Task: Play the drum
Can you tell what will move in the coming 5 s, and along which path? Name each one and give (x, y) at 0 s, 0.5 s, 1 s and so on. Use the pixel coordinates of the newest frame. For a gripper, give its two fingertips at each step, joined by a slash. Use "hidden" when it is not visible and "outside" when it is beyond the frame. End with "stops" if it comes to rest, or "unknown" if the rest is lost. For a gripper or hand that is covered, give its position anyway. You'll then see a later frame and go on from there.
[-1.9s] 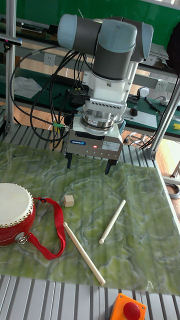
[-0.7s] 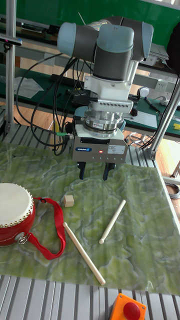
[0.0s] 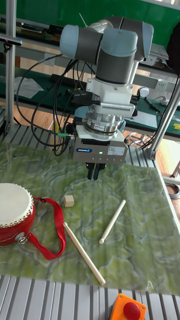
black two-finger gripper: (90, 179)/(95, 180) (89, 179)/(93, 180) (88, 179)/(92, 180) (87, 179)/(91, 180) (86, 179)/(90, 180) (89, 181)/(93, 182) (90, 181)/(94, 181) (91, 180)/(95, 180) (90, 181)/(93, 181) (90, 185)/(94, 185) (94, 201)/(98, 201)

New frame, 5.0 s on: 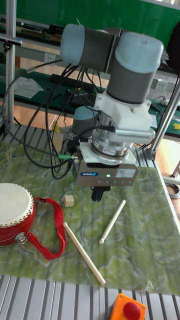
black two-finger gripper: (94, 201)/(98, 201) (94, 204)/(98, 204) (93, 207)/(97, 207) (94, 210)/(98, 210) (99, 213)/(103, 212) (98, 217)/(101, 216) (91, 225)/(94, 223) (90, 229)/(93, 227) (90, 232)/(94, 231) (91, 235)/(94, 234) (95, 244)/(98, 242)

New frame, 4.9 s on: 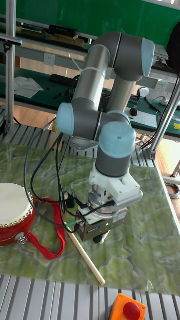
black two-finger gripper: (96, 243)/(99, 242) (91, 245)/(94, 244) (86, 248)/(89, 246) (83, 249)/(89, 246) (80, 251)/(90, 246) (78, 253)/(91, 245) (79, 253)/(90, 247) (80, 254)/(89, 250) (81, 255)/(89, 252) (81, 256)/(88, 253) (81, 256)/(88, 254)

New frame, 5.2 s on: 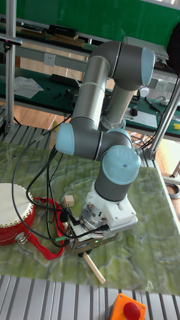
wooden drumstick: (84, 253) (84, 253) (85, 253) (85, 252) (85, 251) (89, 245) (93, 238) (98, 231) (103, 223) (104, 221) (103, 221)
black two-finger gripper: (81, 257)/(88, 254) (80, 256)/(88, 253) (82, 256)/(89, 253) (82, 255)/(88, 252) (82, 254)/(88, 251) (85, 248)/(92, 245) (90, 241)/(96, 238) (95, 234)/(101, 230) (99, 226)/(106, 223) (100, 224)/(107, 221) (100, 223)/(107, 221)

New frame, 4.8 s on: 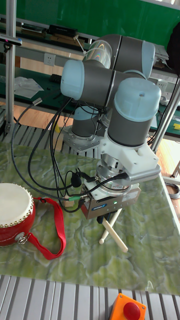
wooden drumstick: (103, 221) (103, 220) (102, 220) (82, 223) (63, 226) (34, 217) (16, 214) (13, 220) (9, 227) (19, 219) (30, 212)
black two-finger gripper: (100, 224)/(107, 221) (99, 223)/(106, 221) (98, 222)/(105, 221) (78, 225)/(86, 225) (58, 229)/(67, 228) (30, 219)/(39, 220) (11, 217)/(20, 217) (8, 223)/(17, 223) (5, 229)/(13, 229) (15, 222)/(24, 222) (25, 215)/(34, 214)

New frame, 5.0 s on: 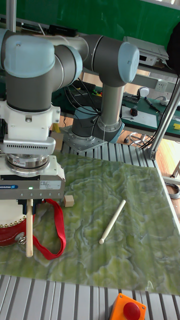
wooden drumstick: (30, 212) (28, 212) (26, 209) (24, 205) (23, 200) (21, 197) (19, 194) (17, 192) (13, 192) (9, 193) (8, 193)
black two-finger gripper: (25, 215)/(34, 214) (23, 214)/(32, 214) (21, 212)/(30, 211) (20, 207)/(28, 207) (18, 202)/(27, 202) (16, 199)/(25, 198) (14, 197)/(23, 196) (12, 194)/(21, 194) (9, 194)/(17, 194) (5, 195)/(13, 195) (3, 196)/(12, 195)

